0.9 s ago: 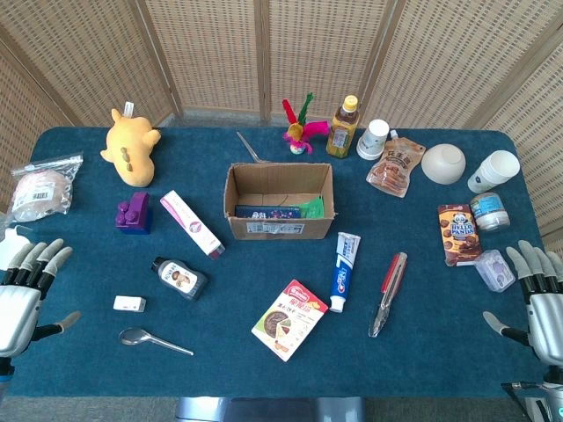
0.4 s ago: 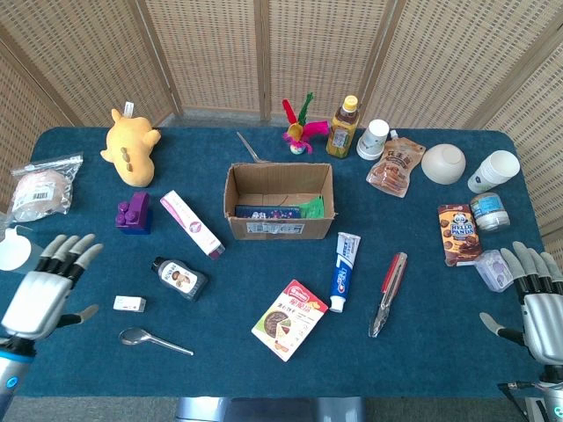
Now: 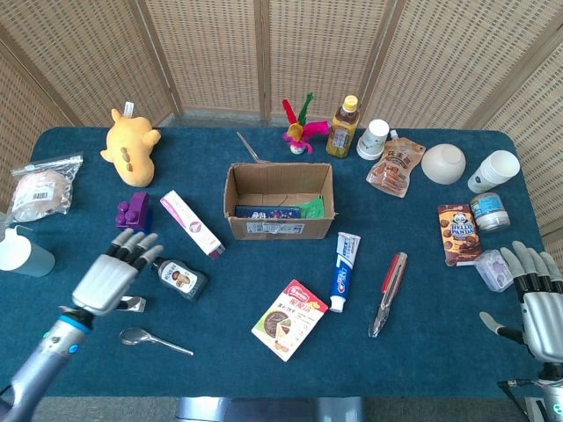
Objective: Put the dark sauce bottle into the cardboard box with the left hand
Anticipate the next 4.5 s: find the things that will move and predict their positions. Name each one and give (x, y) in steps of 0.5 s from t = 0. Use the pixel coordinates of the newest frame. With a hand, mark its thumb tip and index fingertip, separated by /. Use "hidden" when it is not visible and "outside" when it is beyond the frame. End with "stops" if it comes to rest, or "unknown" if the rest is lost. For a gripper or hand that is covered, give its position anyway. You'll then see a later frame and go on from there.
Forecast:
dark sauce bottle: (180, 278) (180, 278) (180, 283) (185, 276) (202, 239) (238, 199) (263, 187) (274, 195) stops
left robot hand: (128, 305)/(162, 248) (161, 309)/(186, 258) (172, 302)/(192, 264) (182, 291)/(196, 258) (200, 255)/(214, 218) (232, 217)/(248, 174) (253, 207)/(279, 154) (256, 208)/(284, 145) (173, 258)/(187, 197) (123, 288)/(128, 229)

